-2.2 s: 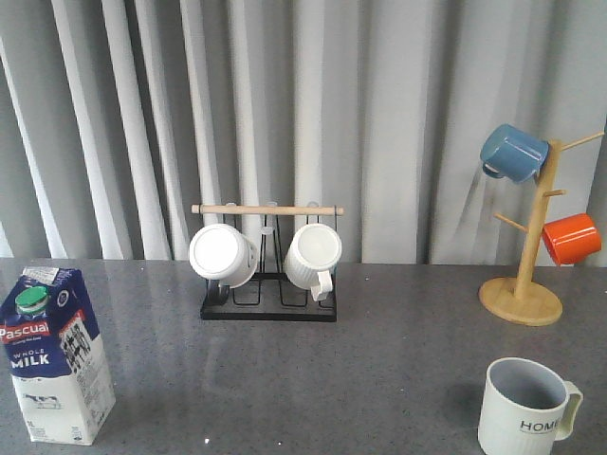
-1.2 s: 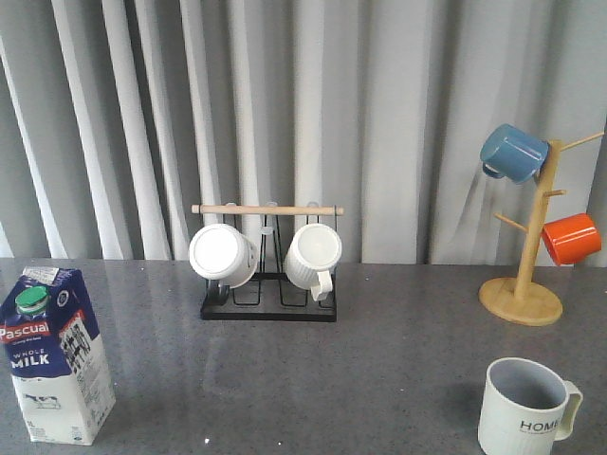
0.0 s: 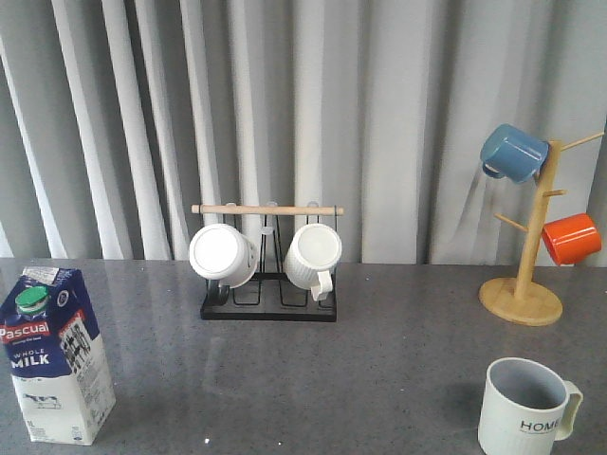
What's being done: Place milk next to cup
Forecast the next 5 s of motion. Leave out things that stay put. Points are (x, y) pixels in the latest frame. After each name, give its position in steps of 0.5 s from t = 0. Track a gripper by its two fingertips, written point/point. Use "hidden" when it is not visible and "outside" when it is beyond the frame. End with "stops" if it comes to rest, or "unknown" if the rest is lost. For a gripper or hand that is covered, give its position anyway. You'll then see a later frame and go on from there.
white HOME mug: (526, 409) (526, 409) (526, 409) (526, 409) (526, 409) (526, 409) (526, 409) (526, 409) (526, 409) (508, 372) (442, 369)
robot's right gripper: outside outside outside outside outside outside (597, 421)/outside (586, 422)/outside (565, 419)/(597, 415) (547, 393)/(549, 392) (432, 343)/(435, 342)

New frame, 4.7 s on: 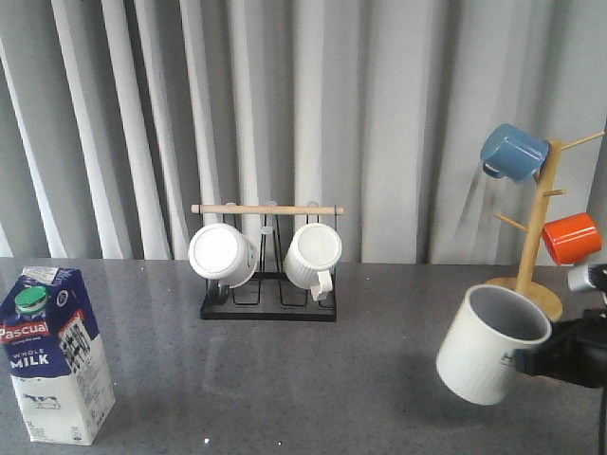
white HOME mug: (494, 345) (404, 387) (362, 407) (356, 411) (350, 415) stops
robot's left gripper: outside outside outside outside outside outside outside outside outside/(10, 217) outside/(18, 247) outside/(36, 271)
robot's right gripper: (520, 341)/(522, 341) (409, 380)/(411, 379) (394, 412)/(397, 412) (379, 413)/(407, 412) (408, 423)/(439, 422) outside outside outside outside stops

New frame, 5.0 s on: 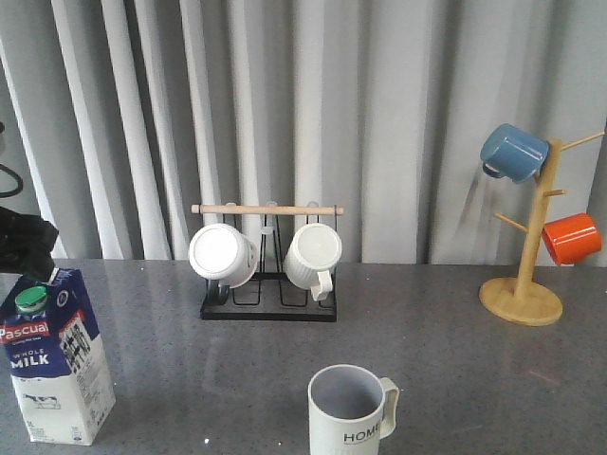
blue and white milk carton: (58, 356) (58, 356) (58, 356) (88, 324) (125, 283) (163, 243) (221, 270) (240, 344) (242, 362) (253, 357) (247, 361)
robot's left gripper: outside/(37, 271) outside/(47, 287) (5, 302)/(58, 305) (13, 313)/(61, 317) (28, 317)/(60, 319) (110, 227)/(136, 223) (192, 219)/(218, 219) (217, 302)/(242, 304) (216, 316)/(242, 318) (215, 315)/(251, 318) (213, 308)/(251, 310)

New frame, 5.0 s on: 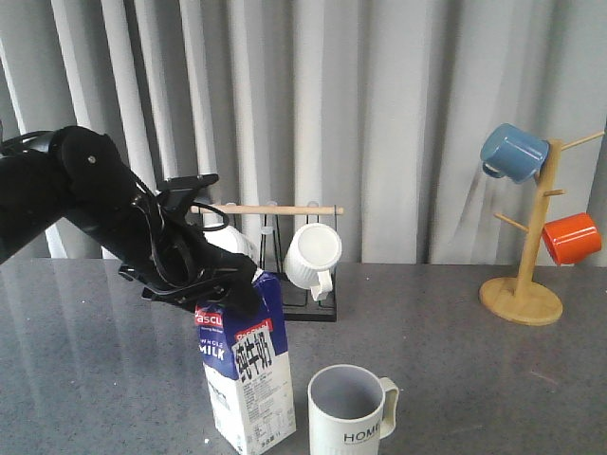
robot's left gripper: (212, 308)/(251, 310) (184, 236)/(226, 236) (8, 125)/(11, 125) outside outside outside outside stops

